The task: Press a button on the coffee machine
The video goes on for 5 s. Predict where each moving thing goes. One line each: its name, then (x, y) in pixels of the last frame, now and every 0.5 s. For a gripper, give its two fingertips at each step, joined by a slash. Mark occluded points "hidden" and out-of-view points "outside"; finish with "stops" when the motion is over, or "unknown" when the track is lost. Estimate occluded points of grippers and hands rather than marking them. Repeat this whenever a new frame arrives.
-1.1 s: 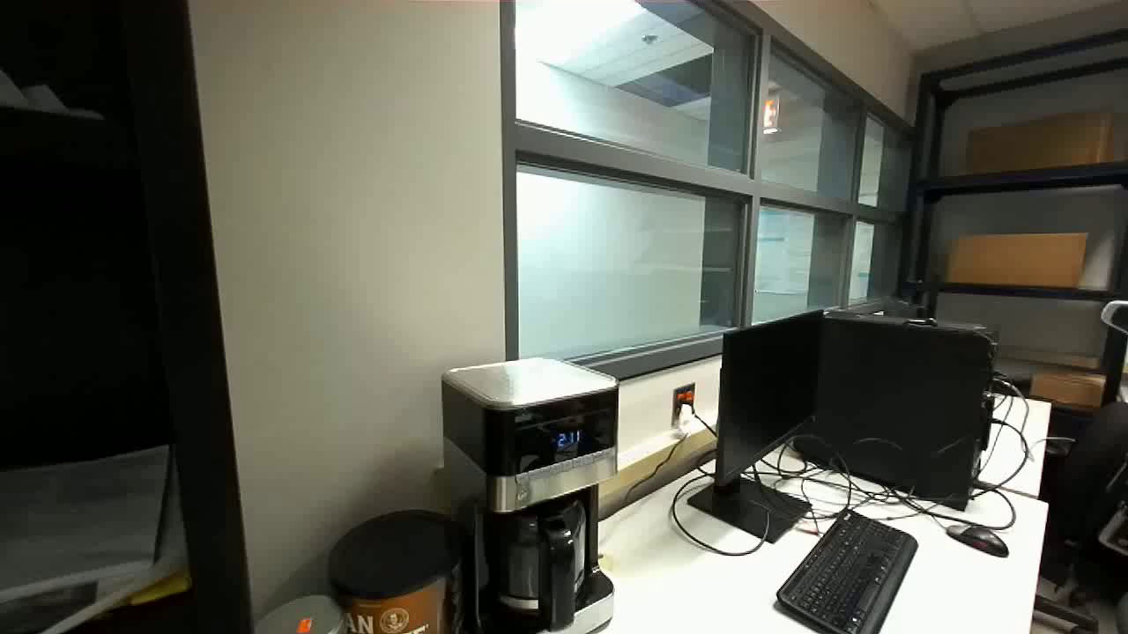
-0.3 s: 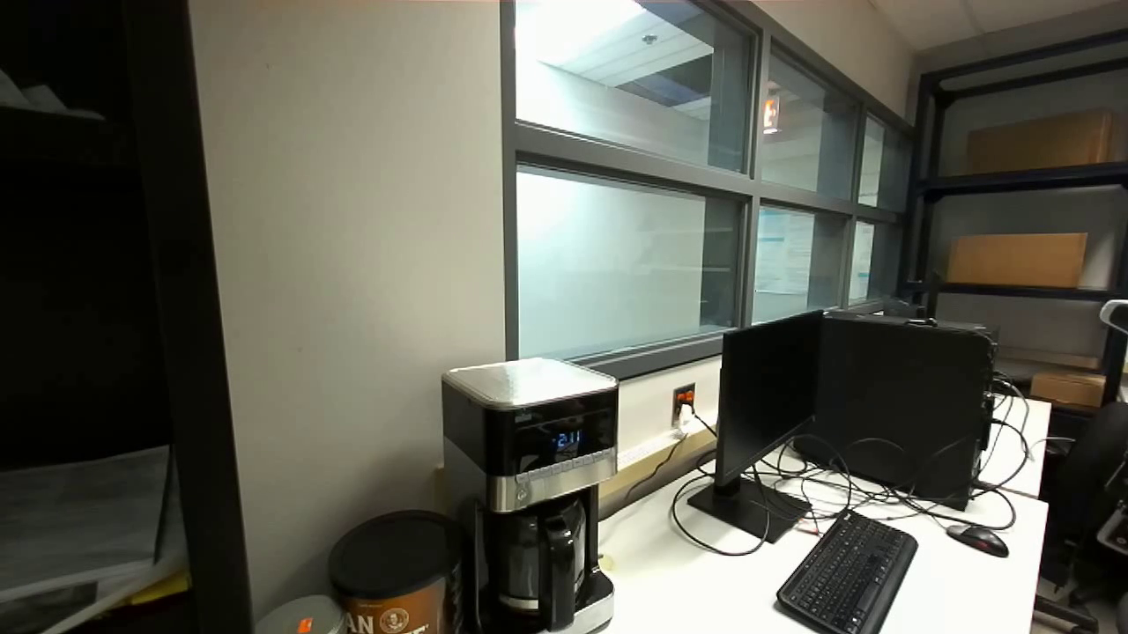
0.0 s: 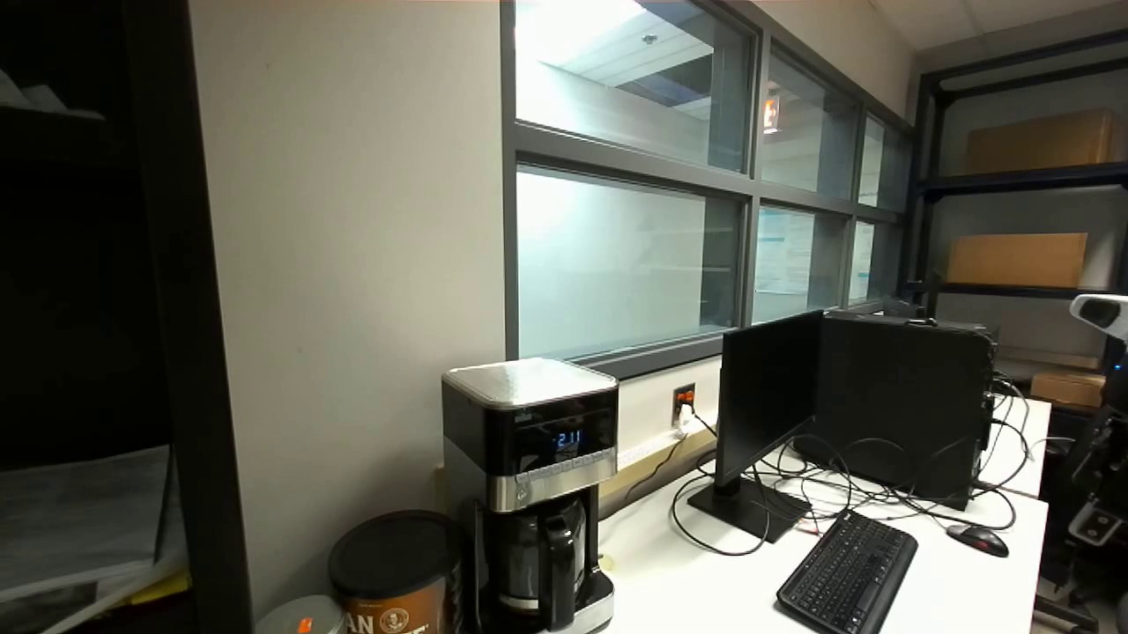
gripper: (1088, 487)/(1084, 535) (979, 478)/(983, 521) (871, 488)/(874, 502) (785, 477)/(785, 478) (713, 467)/(713, 468) (669, 471)/(669, 472) (629, 485)/(629, 485) (604, 488)/(604, 488) (577, 494)/(578, 495) (554, 502)/(555, 502) (540, 502)/(541, 502)

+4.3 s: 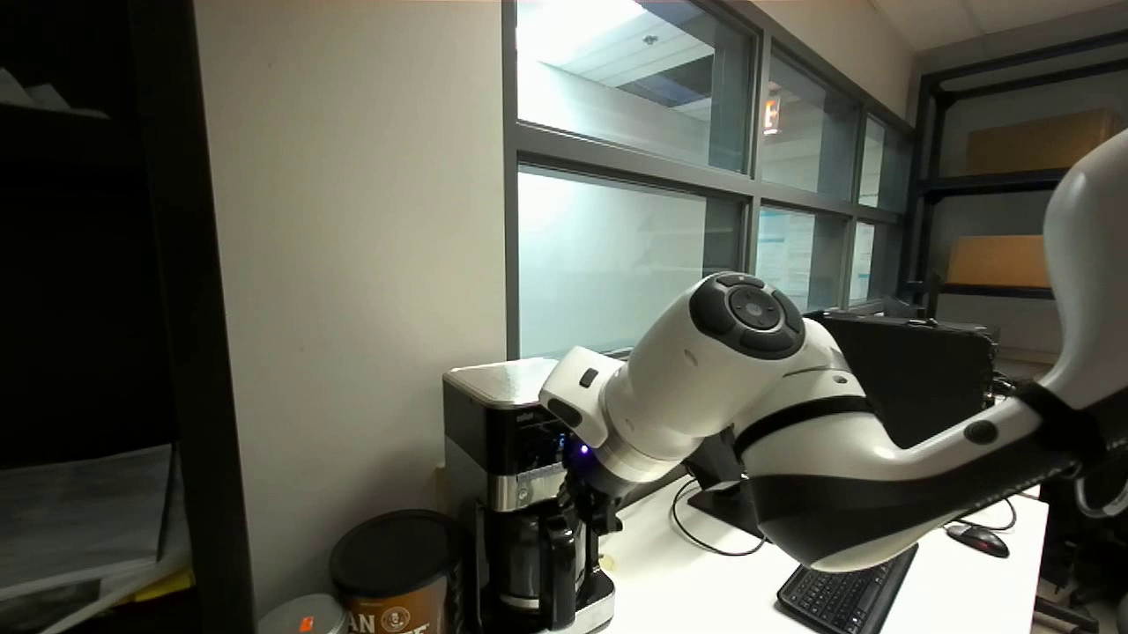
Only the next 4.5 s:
gripper: (564, 499)/(564, 500) (546, 502)/(547, 502) (534, 502)/(535, 503) (525, 500)/(525, 501) (521, 505)/(521, 505) (520, 505)/(520, 506) (520, 504)/(520, 505) (519, 504)/(519, 504) (516, 490)/(517, 490) (517, 489)/(517, 489)

